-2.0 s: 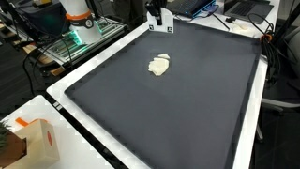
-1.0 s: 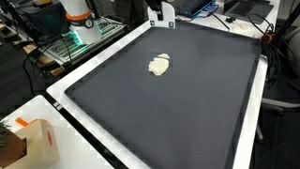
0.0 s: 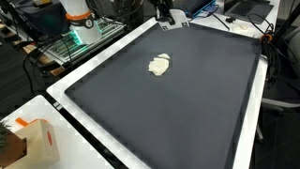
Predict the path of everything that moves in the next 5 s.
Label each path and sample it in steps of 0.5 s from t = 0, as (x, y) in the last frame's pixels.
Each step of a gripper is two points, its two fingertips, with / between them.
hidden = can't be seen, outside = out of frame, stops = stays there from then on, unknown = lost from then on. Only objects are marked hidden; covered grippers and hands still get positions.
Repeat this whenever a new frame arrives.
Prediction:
white dough scraper: (173, 20) (173, 29) (172, 36) (170, 42) (168, 48) (169, 49) (169, 48) (166, 44) (161, 39) (158, 35) (157, 31)
gripper: (173, 24)/(173, 24) (173, 31)/(173, 31) (167, 41)/(167, 40) (165, 47)/(165, 47) (166, 49)/(166, 49) (166, 51)/(167, 50) (168, 48)/(169, 48) (165, 44)/(165, 43) (159, 40)/(160, 40) (155, 36)/(155, 36) (154, 32)/(155, 31)

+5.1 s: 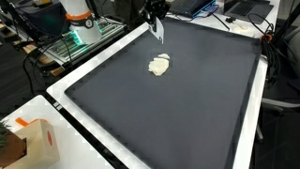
white dough scraper: (157, 30) (156, 31) (151, 38) (145, 45) (145, 47) (147, 49) (148, 51) (151, 52) (153, 51) (156, 49) (161, 45)
gripper: (155, 32)/(155, 31) (154, 33)/(155, 32) (149, 42)/(150, 42) (143, 48)/(143, 48) (141, 50)/(142, 50) (143, 52)/(143, 52) (146, 52)/(146, 53) (148, 53)/(149, 53) (150, 53)/(151, 53) (154, 52)/(154, 52) (159, 47)/(160, 48)

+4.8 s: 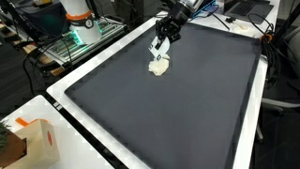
white dough scraper: (159, 47) (164, 42) (165, 36) (165, 30) (165, 25) (164, 22) (162, 31) (158, 44) (157, 53) (157, 58) (157, 61)
gripper: (157, 49)/(157, 50) (162, 44)/(162, 44) (162, 38)/(163, 38) (163, 32)/(164, 32) (163, 29)/(164, 29) (162, 25)/(163, 24) (162, 32)/(162, 32) (156, 50)/(156, 49) (156, 57)/(156, 56) (156, 62)/(157, 62) (157, 65)/(157, 64)

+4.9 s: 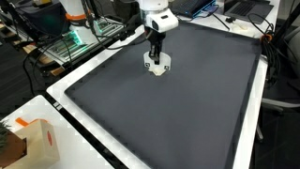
white dough scraper: (157, 61) (158, 62) (157, 63) (157, 64) (156, 64) (164, 65) (171, 66) (171, 66) (161, 65) (154, 64) (154, 65)
large piece of dough: (159, 66) (159, 66) (159, 66) (159, 66) (158, 66) (164, 67) (170, 68) (170, 68) (163, 67) (158, 66) (158, 66)
small slice of dough: (157, 72) (157, 72) (157, 72) (157, 72) (156, 72) (162, 73) (168, 73) (168, 74) (161, 73) (154, 73) (154, 73)
gripper: (157, 64)/(157, 64) (158, 65)/(158, 65) (157, 66)/(157, 65) (155, 66)/(155, 66) (155, 67)/(155, 66) (163, 68)/(163, 67) (172, 69)/(172, 69) (170, 69)/(170, 69) (161, 69)/(161, 68) (151, 67)/(152, 67) (152, 68)/(152, 67)

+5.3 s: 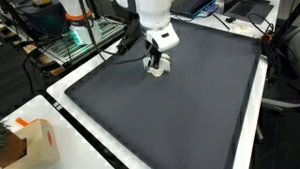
white dough scraper: (157, 65) (166, 67) (165, 66) (164, 66) (158, 66) (154, 65) (152, 65) (151, 63) (151, 62) (154, 55) (159, 45)
gripper: (156, 69)/(156, 68) (165, 70)/(165, 69) (167, 70)/(167, 70) (164, 70)/(164, 69) (157, 70)/(157, 69) (152, 69)/(152, 69) (151, 69)/(151, 69) (150, 69)/(151, 69) (150, 66)/(151, 66) (154, 59)/(154, 59) (159, 49)/(159, 49)

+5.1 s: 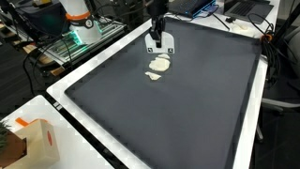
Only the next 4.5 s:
white dough scraper: (160, 43) (161, 38) (162, 32) (163, 27) (168, 28) (168, 33) (167, 38) (167, 41) stops
gripper: (159, 48)/(159, 47) (160, 36)/(161, 36) (160, 32)/(161, 31) (162, 32)/(162, 31) (169, 31)/(169, 31) (167, 36)/(167, 36) (164, 41)/(164, 41) (163, 43)/(163, 43) (164, 44)/(165, 44) (165, 45)/(165, 45)

